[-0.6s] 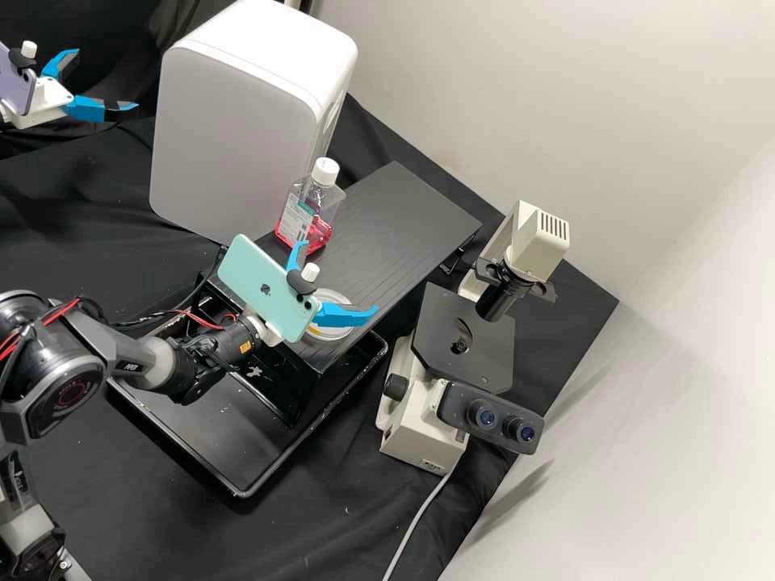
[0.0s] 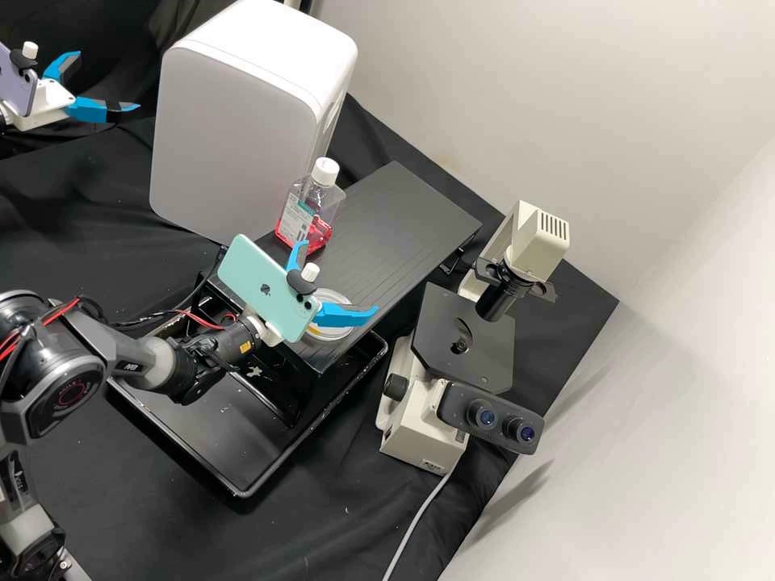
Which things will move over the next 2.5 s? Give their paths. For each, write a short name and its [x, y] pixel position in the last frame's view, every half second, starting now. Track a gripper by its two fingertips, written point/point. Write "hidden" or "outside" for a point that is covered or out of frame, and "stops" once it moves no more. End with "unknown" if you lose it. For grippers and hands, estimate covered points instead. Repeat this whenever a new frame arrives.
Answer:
robot's left gripper: [133, 111]/[75, 61] [158, 169]/[114, 117] [159, 217]/[125, 161] [163, 235]/[140, 177] [147, 267]/[137, 204] [125, 290]/[129, 221]

